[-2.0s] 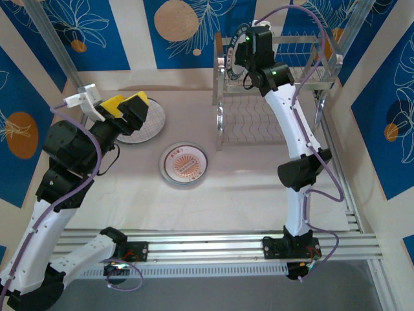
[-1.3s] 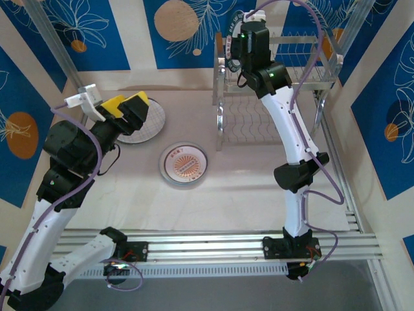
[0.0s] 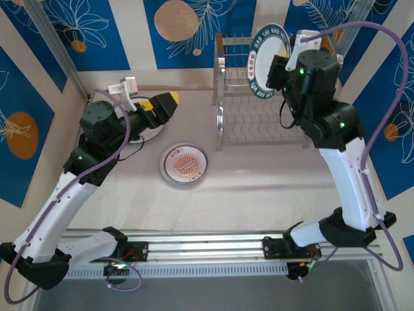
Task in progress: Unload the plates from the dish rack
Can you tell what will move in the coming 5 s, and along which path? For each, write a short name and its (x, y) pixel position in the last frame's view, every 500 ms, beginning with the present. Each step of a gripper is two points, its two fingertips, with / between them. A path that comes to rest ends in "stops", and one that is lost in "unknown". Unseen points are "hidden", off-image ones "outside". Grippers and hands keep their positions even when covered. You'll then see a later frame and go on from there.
white plate with green lettered rim: (268, 61) (264, 97) (248, 121) (236, 129) (230, 132) (227, 132) (226, 133) (224, 136) (213, 141) (198, 147) (185, 160)
robot's left gripper: (161, 100)/(176, 95) (190, 118)/(204, 113) (203, 135)/(216, 128) (209, 141)/(218, 133) (211, 140)/(217, 134) (214, 139)/(218, 135) (216, 140)/(218, 137) (214, 142)/(215, 140) (208, 143)/(209, 142) (189, 151)/(189, 150) (175, 166)/(176, 165)
robot's right gripper: (280, 57)/(283, 57) (277, 94)/(279, 94) (260, 115)/(262, 116) (245, 125)/(246, 126) (239, 128)/(241, 129) (238, 128)/(239, 129) (237, 128)/(238, 129) (235, 131)/(238, 134) (235, 130)/(242, 136) (227, 140)/(239, 143) (220, 152)/(232, 152)

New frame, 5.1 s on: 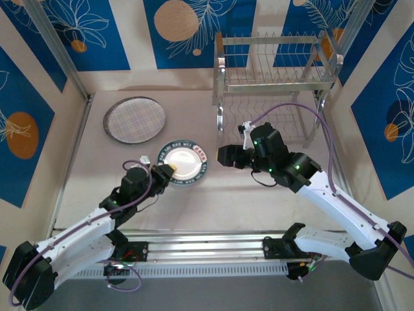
robot's left gripper: (173, 169)/(174, 167) (170, 173)/(171, 172) (172, 174)/(173, 172) (175, 172)/(176, 170) (179, 168)/(179, 166) (179, 170)/(182, 163) (178, 173)/(183, 161) (176, 175)/(184, 162) (176, 176)/(186, 163) (174, 176)/(187, 162) (173, 178)/(187, 162)

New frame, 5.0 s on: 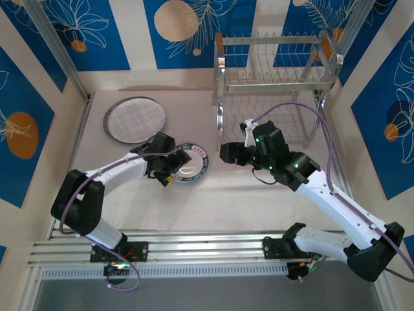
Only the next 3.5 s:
robot's left gripper: (173, 178)/(187, 162) (173, 177)/(189, 161) (169, 173)/(185, 157) (133, 167)/(153, 152) (110, 166)/(134, 164) (119, 150)/(142, 150) stops
robot's right gripper: (221, 149)/(234, 148) (222, 148)/(234, 148) (224, 146)/(243, 146) (260, 141)/(285, 147) (275, 165)/(299, 168) (266, 154)/(288, 154) (264, 144)/(285, 143) (262, 147)/(283, 147)

